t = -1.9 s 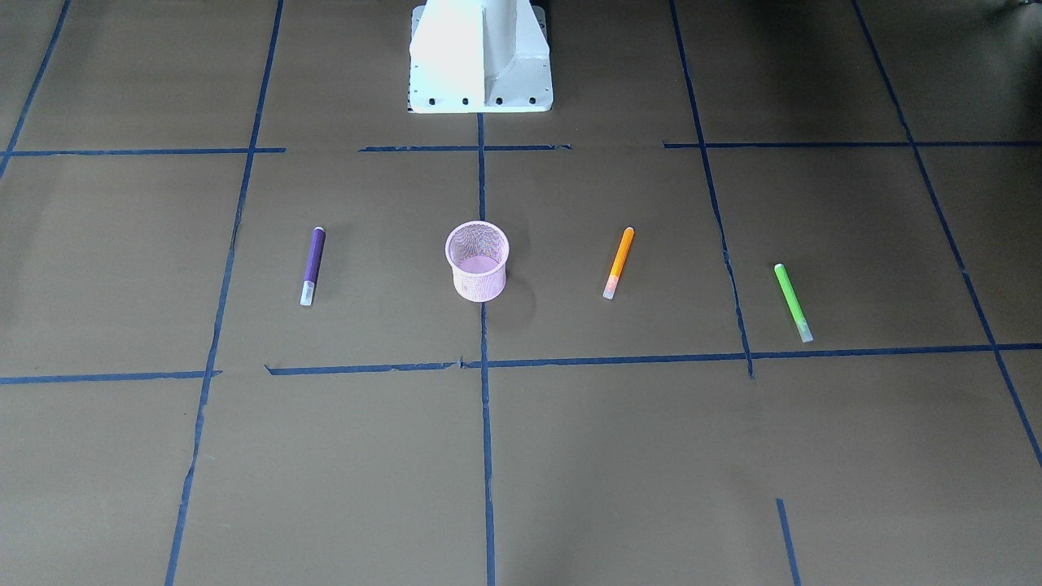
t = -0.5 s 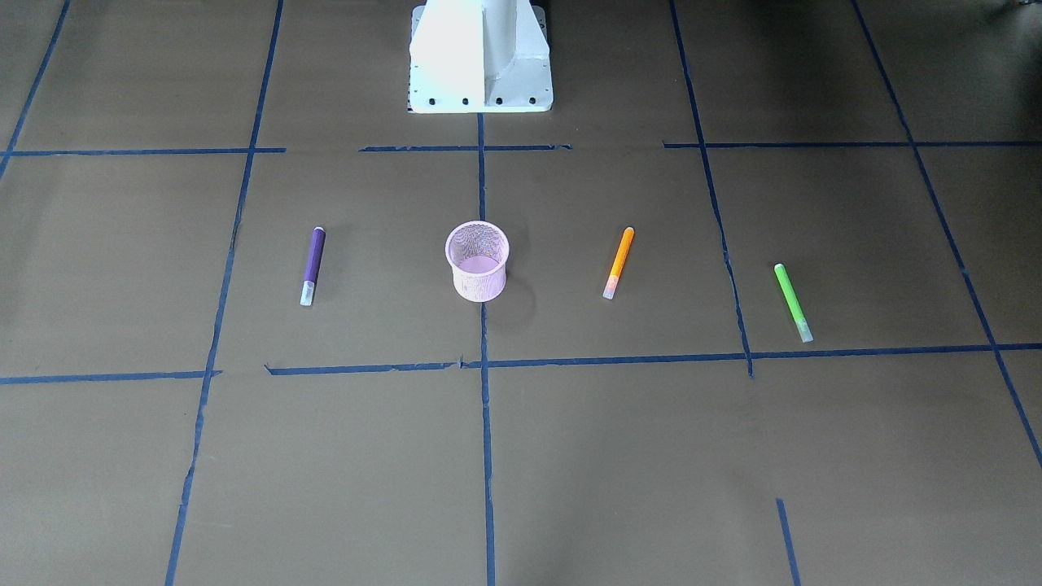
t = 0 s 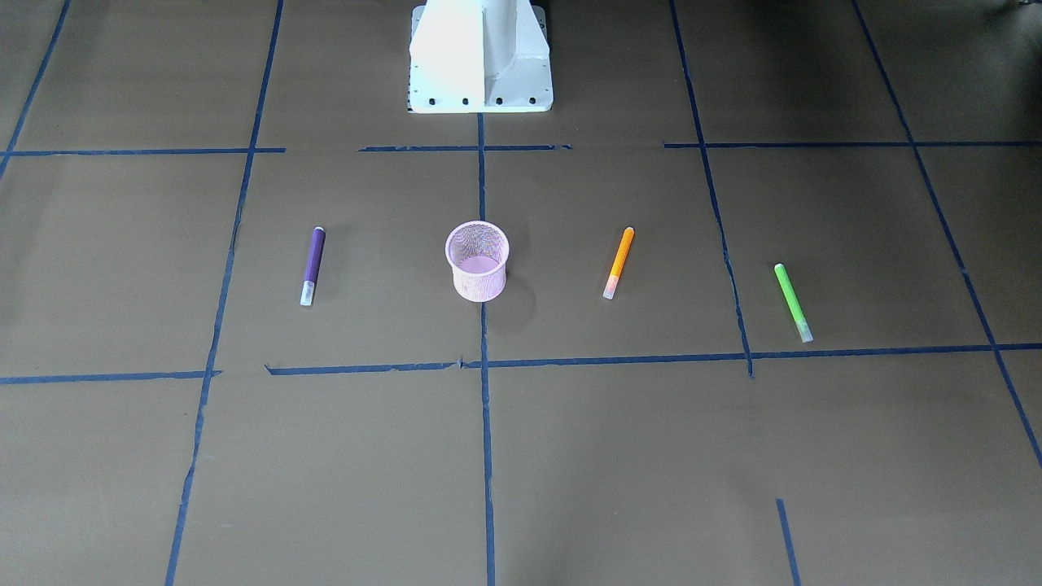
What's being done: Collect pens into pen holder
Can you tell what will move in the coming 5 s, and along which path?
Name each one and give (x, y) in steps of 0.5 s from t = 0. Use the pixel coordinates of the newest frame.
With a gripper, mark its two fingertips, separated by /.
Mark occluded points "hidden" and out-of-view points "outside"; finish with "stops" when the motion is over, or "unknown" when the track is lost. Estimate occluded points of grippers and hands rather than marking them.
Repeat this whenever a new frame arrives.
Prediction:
robot's left gripper: outside outside outside outside/(990, 246) (938, 276)/(873, 274) (870, 292)/(810, 297) (857, 310)/(801, 319) (845, 320)/(792, 330) (838, 318)/(785, 328) (825, 318)/(782, 325) (820, 319)/(786, 325)

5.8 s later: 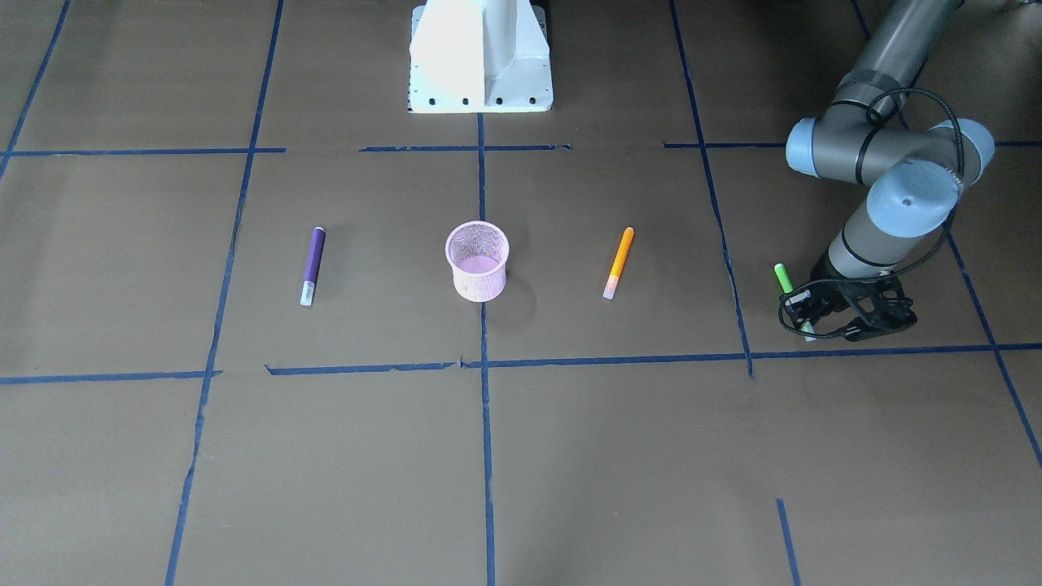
green pen: (793, 303) (786, 301) (760, 296) (690, 284) (622, 269) (557, 249) (493, 228) (479, 238) (470, 251) stops
robot's left gripper: (808, 321)/(797, 323) (793, 315)/(783, 317) (794, 328)/(783, 328) (729, 327)/(717, 323) (602, 285)/(591, 276) (528, 245)/(519, 235) (484, 235)/(475, 225) (472, 245)/(463, 235) (465, 256)/(457, 247) (465, 255)/(457, 246) (467, 252)/(453, 235)

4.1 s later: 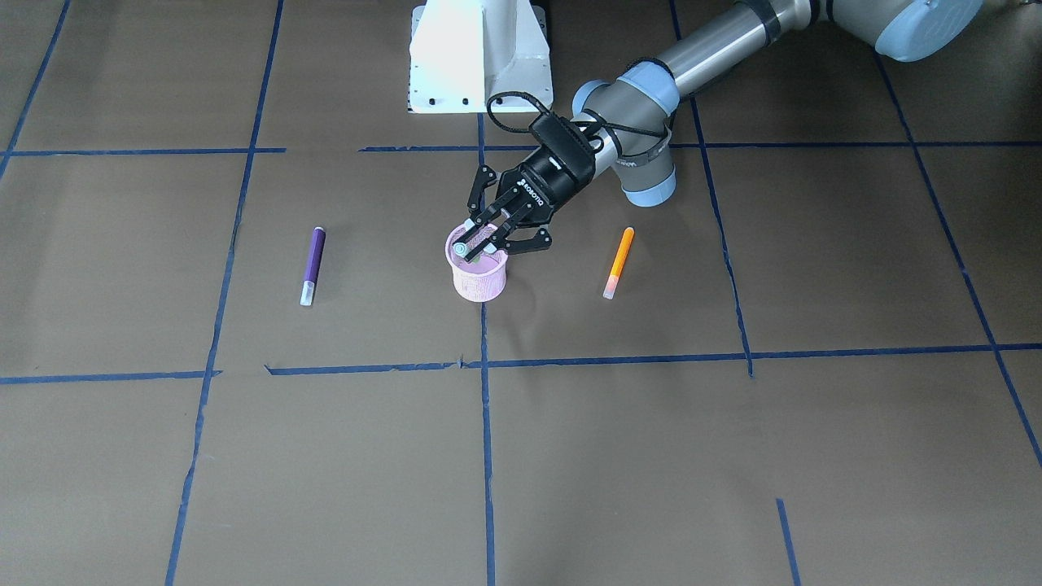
robot's left gripper: (464, 258)/(456, 248) (465, 254)/(457, 245) (469, 254)/(451, 232) (484, 258)/(443, 209) (482, 248)/(433, 197) (545, 250)/(484, 210) (633, 246)/(566, 218) (685, 255)/(618, 231) (701, 255)/(635, 230) (711, 257)/(645, 234) (712, 258)/(646, 234)

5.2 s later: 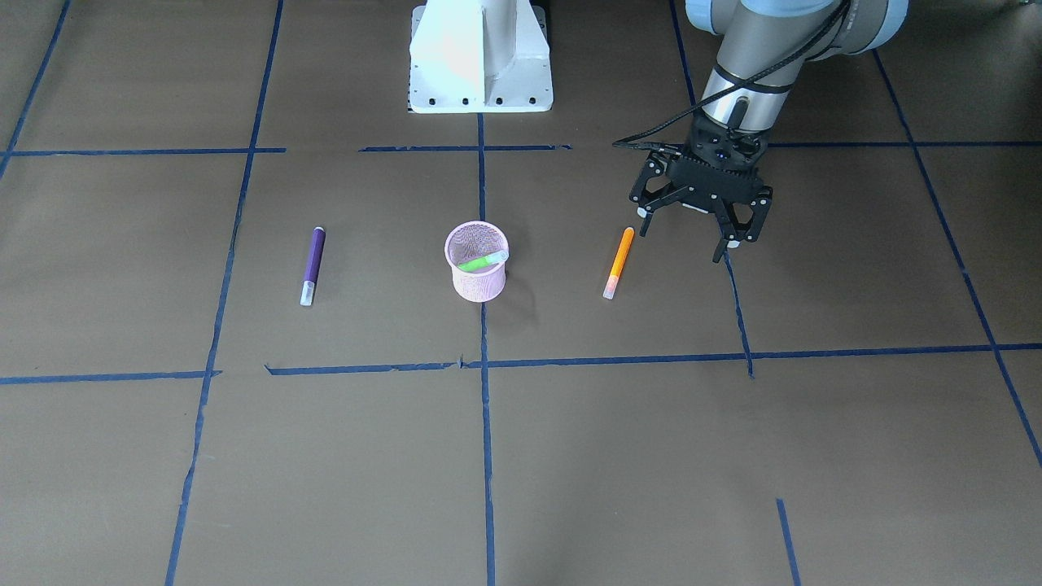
yellow pen: hidden hidden hidden hidden hidden hidden hidden (143, 306) (224, 285) (371, 248) (447, 236)
robot's right gripper: outside outside outside outside outside outside outside (5, 343)/outside (267, 276)/(254, 287) (427, 225)/(416, 234) (465, 239)/(454, 247)

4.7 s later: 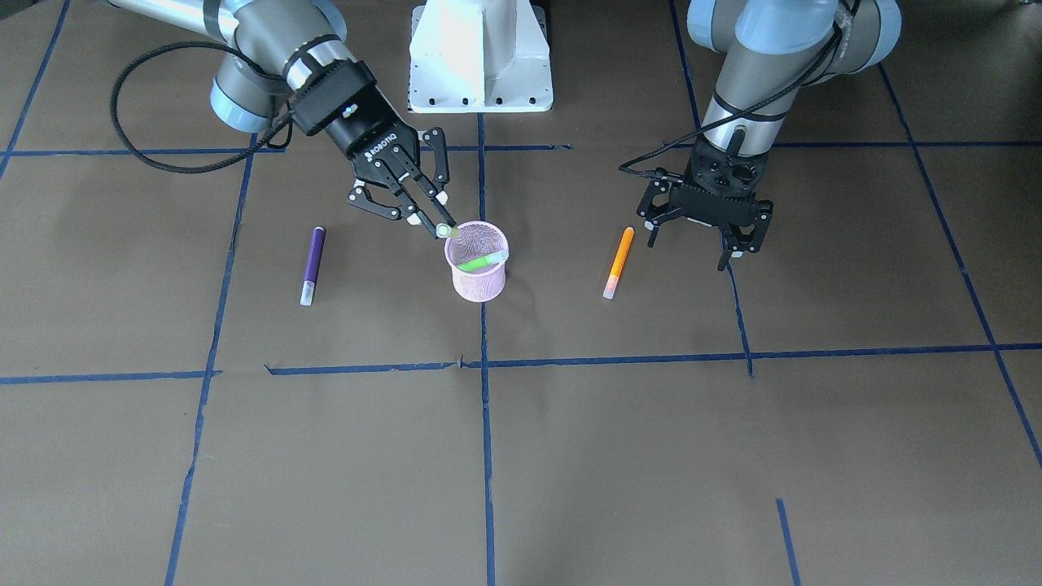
yellow pen: (441, 230) (452, 243) (463, 256) (471, 265) stops
robot's left gripper: (717, 266)/(654, 244) (721, 266)/(658, 245) (722, 266)/(659, 245) (719, 265)/(657, 244) (700, 264)/(640, 242) (669, 257)/(610, 239) (649, 262)/(592, 249) (648, 271)/(592, 260) (641, 279)/(587, 269) stops
robot's right gripper: (451, 228)/(439, 237) (471, 242)/(461, 249) (474, 241)/(464, 248) (490, 226)/(451, 253) (490, 218)/(436, 256) (420, 268)/(367, 297) (340, 287)/(280, 296) (321, 286)/(260, 289) stops

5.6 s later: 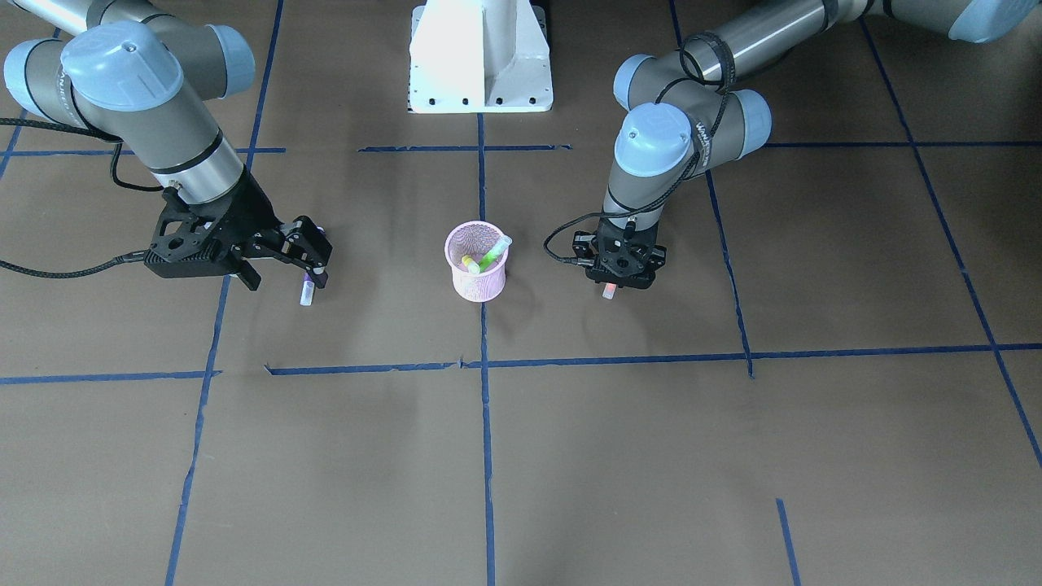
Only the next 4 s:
orange pen: (619, 262) (605, 253) (591, 244) (573, 236) (545, 232) (517, 228) (497, 232) (489, 237) (483, 240)
robot's left gripper: (623, 282)/(599, 277) (611, 277)/(601, 275) (595, 273)/(585, 270) (566, 241)/(554, 235) (540, 246)/(529, 237) (514, 237)/(504, 228) (496, 241)/(486, 232) (487, 249)/(478, 240) (483, 248)/(474, 240)
robot's right gripper: (322, 283)/(261, 285) (322, 282)/(261, 285) (322, 279)/(262, 282) (320, 277)/(259, 280) (305, 276)/(244, 273) stops

